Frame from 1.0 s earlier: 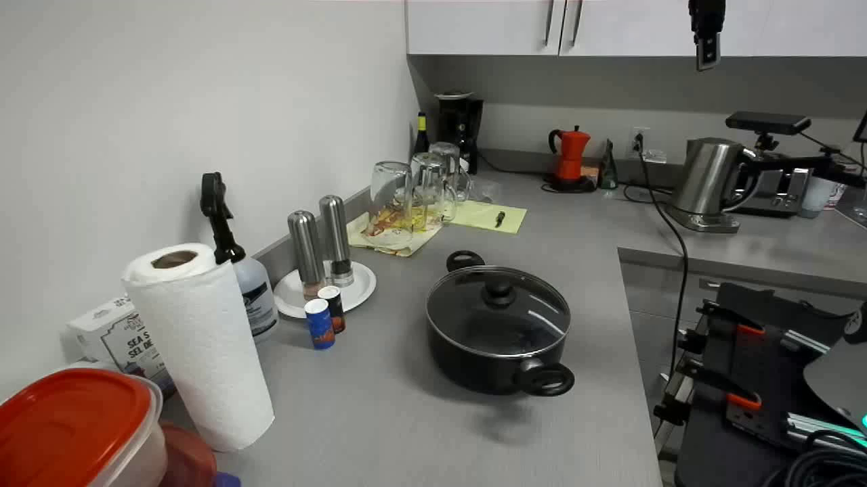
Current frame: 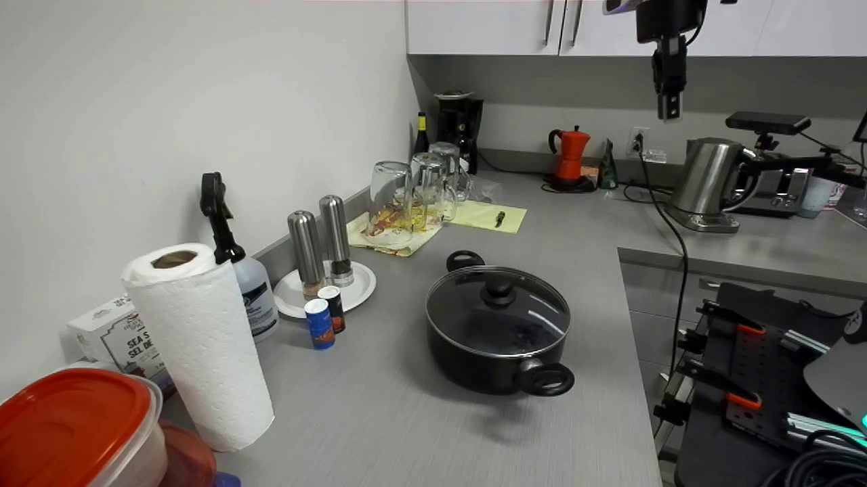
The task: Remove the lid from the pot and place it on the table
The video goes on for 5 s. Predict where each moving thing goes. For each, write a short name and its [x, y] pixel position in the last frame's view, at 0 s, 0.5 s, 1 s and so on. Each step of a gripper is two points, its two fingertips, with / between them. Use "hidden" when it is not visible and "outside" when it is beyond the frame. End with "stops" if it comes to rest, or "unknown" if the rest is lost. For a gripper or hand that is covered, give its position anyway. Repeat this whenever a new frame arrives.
glass lid with black knob: [499, 310] [499, 310] [499, 310] [499, 310] [499, 310] [497, 310] [495, 304] [507, 275] [522, 242] [540, 231] [544, 255]
gripper: [668, 115]/[673, 121] [605, 171]/[615, 185] [546, 218]/[557, 239] [512, 252]/[524, 276] [495, 272]/[507, 297] [492, 282]/[499, 295] [491, 278]/[498, 291] [489, 241]/[495, 253] [517, 215]/[518, 223] [546, 209]/[542, 214] [551, 235]/[545, 241]

